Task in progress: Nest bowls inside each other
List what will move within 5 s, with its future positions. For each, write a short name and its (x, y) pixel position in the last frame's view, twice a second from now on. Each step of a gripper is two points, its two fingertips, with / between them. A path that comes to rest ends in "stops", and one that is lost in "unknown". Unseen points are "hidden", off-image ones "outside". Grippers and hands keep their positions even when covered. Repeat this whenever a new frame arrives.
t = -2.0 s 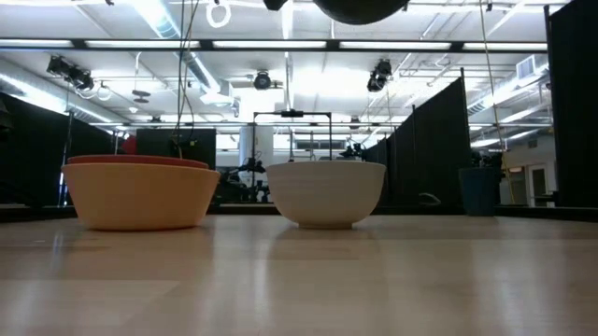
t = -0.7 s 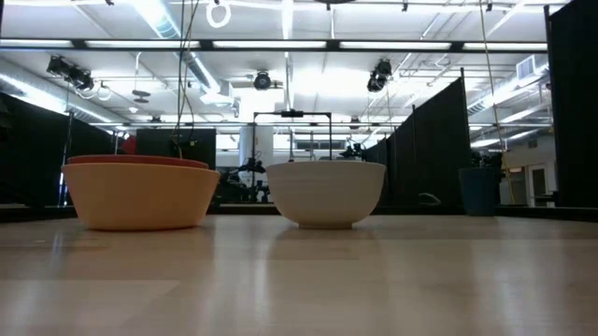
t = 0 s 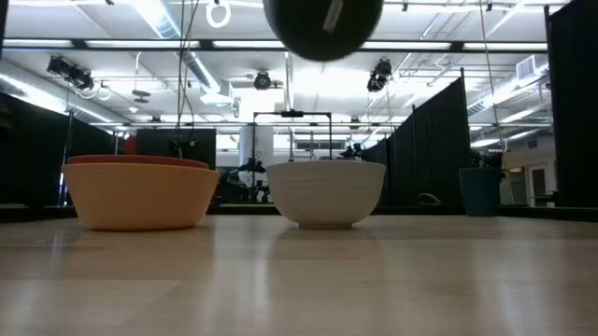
dark teal bowl: (323, 13) (249, 84) (213, 77) (180, 98) (156, 116) (152, 133) (152, 150) (152, 152) (152, 154) (152, 155) (149, 150)
red bowl: (138, 185) (138, 185) (138, 185) (138, 185) (138, 184) (142, 182) (148, 182) stops
robot's left gripper: outside (266, 8)/(266, 7) (220, 49)/(220, 49) (198, 50)/(198, 50) (168, 78)/(168, 78) (162, 105)/(162, 105) (160, 131)/(160, 131) (165, 127)/(165, 124) (160, 132)/(160, 130) (163, 130)/(163, 130) (159, 121)/(159, 121)

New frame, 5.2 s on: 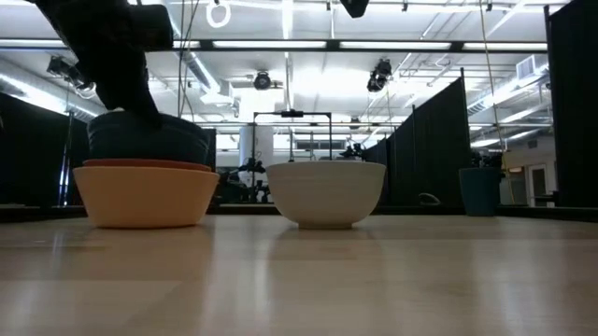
dark teal bowl: (148, 147) (149, 169) (149, 164) (150, 170) stops
robot's left gripper: (159, 124)/(159, 124) (160, 141)/(160, 141) (167, 142)/(167, 141) (172, 112)/(172, 108) (172, 68)/(174, 58) (153, 63)/(156, 52) (139, 68)/(143, 56) stops
robot's right gripper: outside outside outside outside outside (337, 49)/(337, 71) (349, 117)/(350, 131) (348, 150)/(351, 161) (344, 168)/(348, 179) (339, 168)/(343, 179) (347, 181)/(349, 189)

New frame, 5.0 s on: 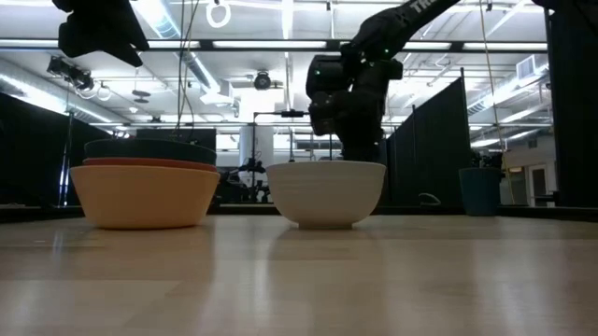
white bowl: (326, 192) (345, 190) (345, 161) (287, 110) (282, 102) (277, 95) (273, 89) (277, 92) (280, 95) (278, 108) (267, 136)
robot's left gripper: (141, 66)/(146, 52) (141, 65)/(146, 52) (143, 63)/(148, 50) (168, 55)/(174, 45) (190, 63)/(198, 56) (224, 60)/(242, 44) (238, 74)/(260, 57) (245, 71)/(252, 65) (247, 70)/(247, 70) (244, 72)/(245, 72) (242, 72)/(242, 72)
robot's right gripper: (347, 181)/(349, 189) (353, 189)/(354, 193) (344, 181)/(344, 181) (301, 126)/(301, 126) (291, 87)/(291, 87) (291, 87)/(291, 87) (290, 86)/(290, 86) (289, 86)/(289, 86) (288, 86)/(288, 86) (280, 78)/(284, 80) (269, 65)/(279, 72)

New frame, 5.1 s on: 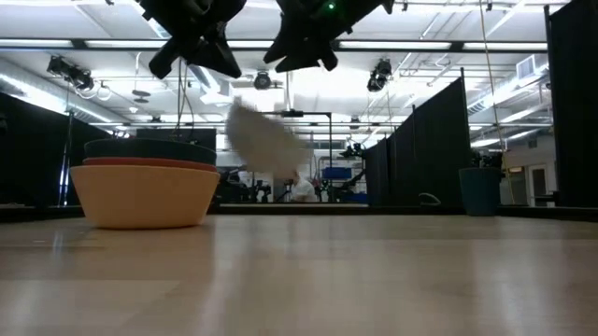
white bowl: (264, 142) (265, 182) (268, 189) (262, 194) (262, 195) (261, 195) (261, 195) (261, 195) (262, 195) (262, 195) (259, 190)
robot's left gripper: (240, 73)/(240, 73) (226, 75)/(226, 75) (222, 88)/(225, 85) (236, 127)/(245, 118) (245, 151)/(248, 143) (250, 166)/(252, 161) (260, 171)/(260, 170) (261, 169)/(261, 169) (261, 170)/(262, 166) (257, 186)/(258, 183) (260, 193)/(260, 193)
robot's right gripper: (266, 62)/(277, 70) (267, 57)/(278, 68) (270, 60)/(282, 71) (277, 69)/(288, 79) (281, 73)/(292, 83) stops

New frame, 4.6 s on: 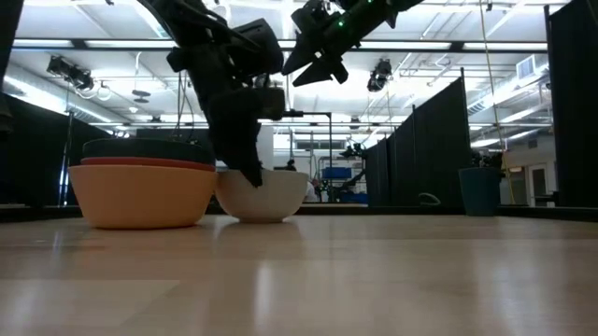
dark teal bowl: (149, 170) (142, 169) (142, 169) (142, 169) (142, 169) (142, 169) (142, 169) (142, 169) (136, 169) (131, 170) (126, 170)
white bowl: (262, 195) (258, 189) (248, 147) (209, 112) (185, 101) (164, 95) (153, 104) (149, 123) (140, 130) (131, 137) (125, 142)
orange bowl: (143, 196) (136, 196) (136, 196) (136, 196) (136, 196) (136, 196) (136, 196) (136, 196) (131, 196) (127, 196) (123, 196)
red bowl: (148, 187) (141, 186) (141, 186) (141, 186) (141, 186) (141, 186) (141, 186) (141, 186) (135, 185) (130, 184) (125, 184)
robot's left gripper: (256, 189)/(257, 187) (265, 185)/(265, 185) (247, 148)/(247, 148) (221, 107)/(221, 107) (183, 71)/(183, 71) (165, 52)/(165, 52) (145, 90)/(145, 90) (129, 115)/(129, 115) (116, 136)/(116, 136) (115, 145)/(109, 143) (131, 143)/(126, 140)
robot's right gripper: (283, 75)/(294, 85) (284, 76)/(295, 86) (289, 81)/(301, 92) (294, 83)/(304, 94) (292, 80)/(302, 93) (292, 80)/(302, 92) (292, 79)/(302, 92) (291, 79)/(301, 92) stops

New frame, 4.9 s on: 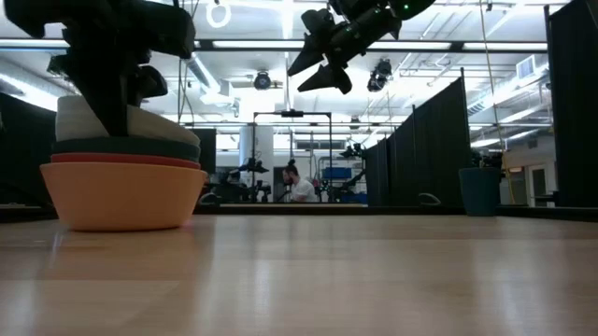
robot's left gripper: (128, 143)/(122, 141) (140, 131)/(134, 126) (140, 124)/(134, 118) (137, 119)/(136, 117) (156, 107)/(155, 105) (164, 106)/(168, 108) (159, 144)/(168, 141) (157, 158)/(166, 156) (153, 179)/(159, 181) (149, 197)/(153, 199) (168, 160)/(169, 160)

